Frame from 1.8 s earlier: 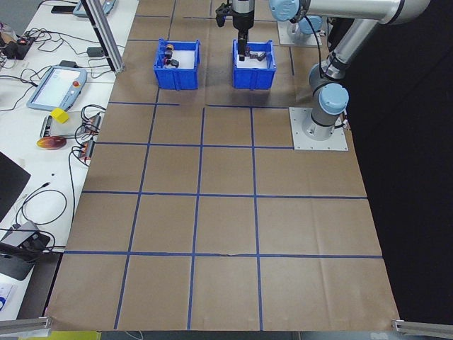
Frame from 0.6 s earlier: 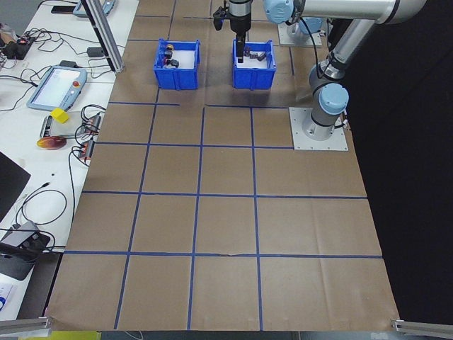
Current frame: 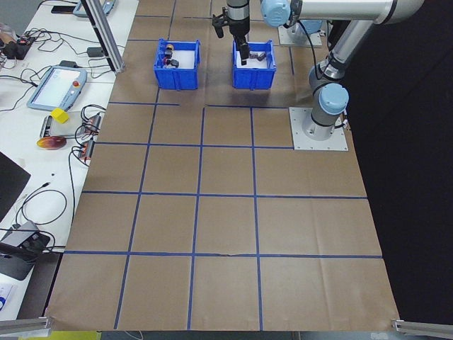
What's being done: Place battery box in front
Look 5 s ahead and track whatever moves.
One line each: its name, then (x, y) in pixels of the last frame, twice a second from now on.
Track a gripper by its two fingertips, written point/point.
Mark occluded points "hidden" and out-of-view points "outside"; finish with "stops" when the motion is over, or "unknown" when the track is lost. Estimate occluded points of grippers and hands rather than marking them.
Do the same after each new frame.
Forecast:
blue bin with push buttons: (177, 64) (177, 64) (177, 64) (177, 64) (177, 64) (177, 64) (175, 65) (173, 65) (169, 55) (167, 41) (177, 21)
blue bin with batteries: (254, 64) (254, 64) (254, 64) (254, 64) (254, 64) (254, 64) (254, 64) (254, 64) (252, 65) (249, 65) (235, 68)
left gripper: outside outside outside outside (180, 37)/(199, 39) (180, 53)/(199, 56) (183, 57)/(197, 59) (189, 57)/(195, 58) (186, 46)/(190, 46) (183, 30)/(187, 31) (193, 11)/(197, 12)
right gripper: (244, 64)/(239, 55) (251, 57)/(239, 49) (259, 52)/(241, 46) (267, 54)/(247, 50) (273, 56)/(254, 54) (278, 59)/(260, 57) (277, 60)/(264, 59) (275, 61)/(268, 60) (272, 61)/(267, 61) (269, 62)/(264, 61) (257, 63)/(253, 63)

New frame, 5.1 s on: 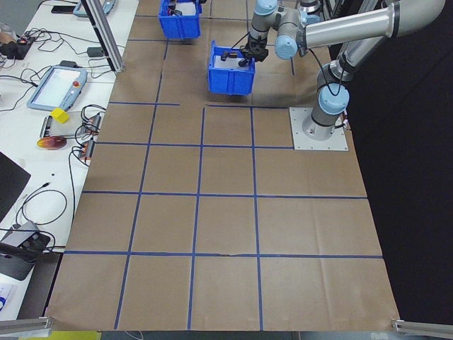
blue bin with push buttons: (180, 15) (195, 10) (209, 6) (212, 4) (215, 3) (220, 7) (225, 15) (231, 24) (233, 33) (235, 43) (235, 49)
blue bin with batteries: (231, 69) (205, 68) (180, 68) (176, 65) (172, 62) stops
left gripper: (196, 6)/(200, 6) outside outside outside outside outside outside (247, 16)/(251, 16) (249, 23)/(253, 24) (251, 33)/(255, 34) (250, 39)/(255, 40)
right gripper: (254, 64)/(250, 63) (228, 63)/(223, 62) (202, 62)/(198, 61) (197, 58)/(191, 57) (193, 55)/(184, 53) (196, 51)/(185, 49) (206, 48)/(193, 44) (216, 45)/(201, 39) (223, 47)/(214, 39) (228, 49)/(228, 41) (234, 47)/(234, 39)

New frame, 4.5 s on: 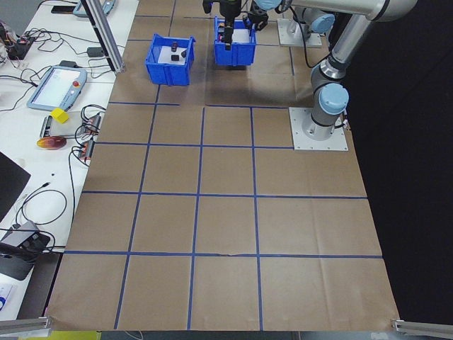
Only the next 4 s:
blue bin with push buttons: (235, 42) (235, 49) (234, 55) stops
left gripper: (251, 33)/(255, 33) (250, 39)/(255, 40) (250, 45)/(255, 46) (247, 47)/(258, 48) (244, 38)/(262, 41) (243, 25)/(263, 28) outside outside outside
right gripper: (228, 50)/(227, 41) (233, 48)/(233, 39) (239, 46)/(239, 37) (238, 46)/(239, 38) (235, 50)/(235, 41) (235, 54)/(235, 45) stops

